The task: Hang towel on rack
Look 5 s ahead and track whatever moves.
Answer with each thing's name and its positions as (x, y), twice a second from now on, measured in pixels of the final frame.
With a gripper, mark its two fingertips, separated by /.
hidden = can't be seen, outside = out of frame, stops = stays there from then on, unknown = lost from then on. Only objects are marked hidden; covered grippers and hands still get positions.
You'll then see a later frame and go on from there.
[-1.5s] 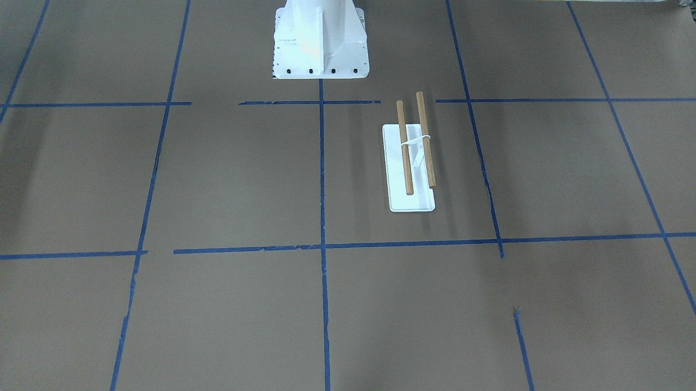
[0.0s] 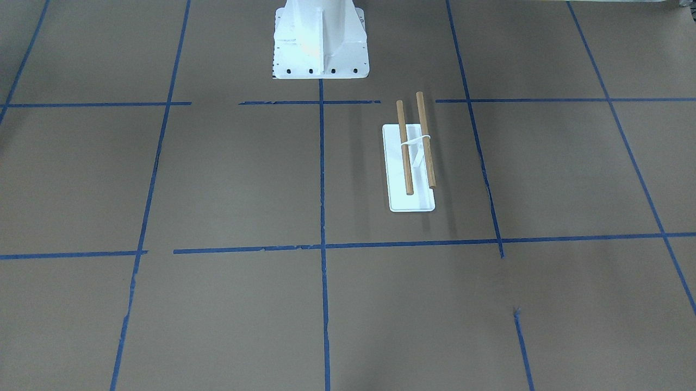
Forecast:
purple towel: hidden hidden hidden hidden hidden hidden hidden hidden (74, 243) (161, 207) (250, 169)
robot's left gripper: outside outside outside outside outside outside outside outside outside outside/(680, 174) (575, 195)/(564, 186)
robot's right gripper: outside outside outside outside outside outside outside outside (43, 219)/(39, 220) (196, 170)/(193, 171) (260, 137)/(258, 138)

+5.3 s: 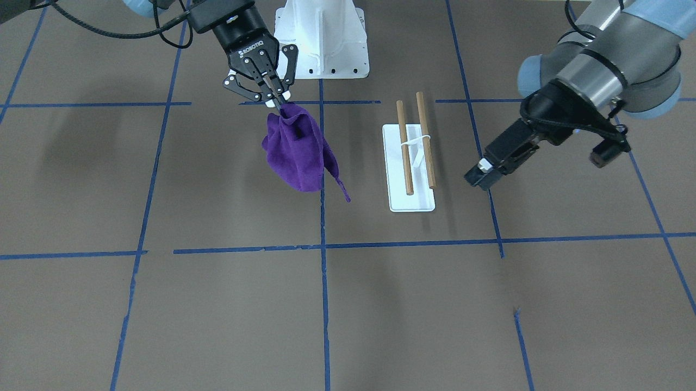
purple towel: (298, 149) (306, 141) (314, 133) (323, 125) (323, 125) (323, 126) (323, 125) (323, 124) (329, 136) (342, 160) (332, 151)
robot's left gripper: (483, 187)/(473, 182) (414, 172)/(397, 168) (381, 163)/(359, 158) (367, 155)/(343, 150) (359, 150)/(334, 144) (351, 144)/(326, 137) (337, 143)/(326, 140) (332, 139)/(332, 139) (333, 138)/(333, 137) (335, 136)/(334, 135) (335, 124)/(334, 124)
robot's right gripper: (291, 117)/(288, 119) (313, 99)/(311, 101) (319, 95)/(316, 97) (319, 96)/(317, 97) (318, 96)/(316, 98) (318, 97)/(316, 98) (318, 96)/(315, 98) (318, 96)/(315, 97) (325, 88)/(304, 100) (315, 76)/(269, 99) (243, 79)/(195, 101)

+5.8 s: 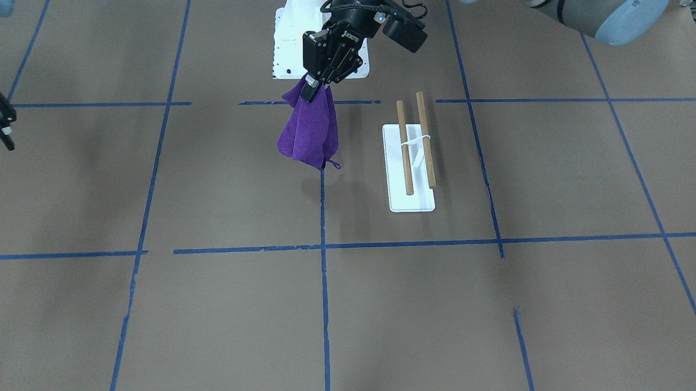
purple towel: (310, 127) (353, 127) (395, 126) (421, 128) (429, 131) (437, 135) (442, 137) (442, 139) (442, 140) (425, 145) (412, 149)
robot's left gripper: (307, 101)/(307, 100) (350, 112)/(349, 112) (419, 100)/(418, 100) (475, 117)/(474, 118) (493, 134)/(492, 135) (508, 130)/(481, 145) (509, 127)/(471, 145) (506, 131)/(468, 150) (513, 133)/(475, 152) (501, 125)/(462, 139) (480, 115)/(440, 124)
robot's right gripper: (8, 150)/outside outside outside outside outside outside outside stops

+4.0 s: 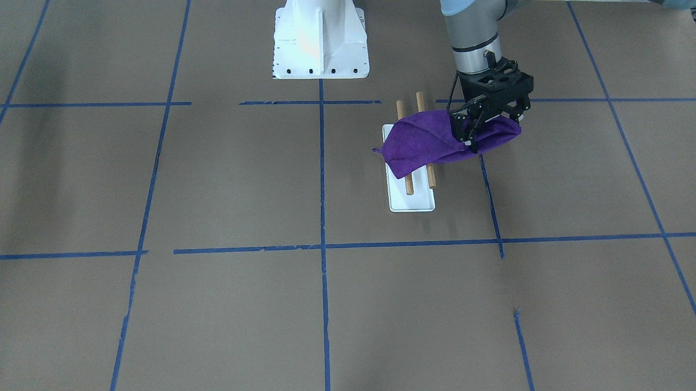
purple towel: (442, 140) (424, 145) (412, 149) stops
robot's left gripper: (513, 133)/(475, 151) (501, 125)/(461, 139) (479, 114)/(439, 124) (501, 114)/(456, 121) (585, 132)/(530, 135) outside/(665, 156) outside outside outside outside outside

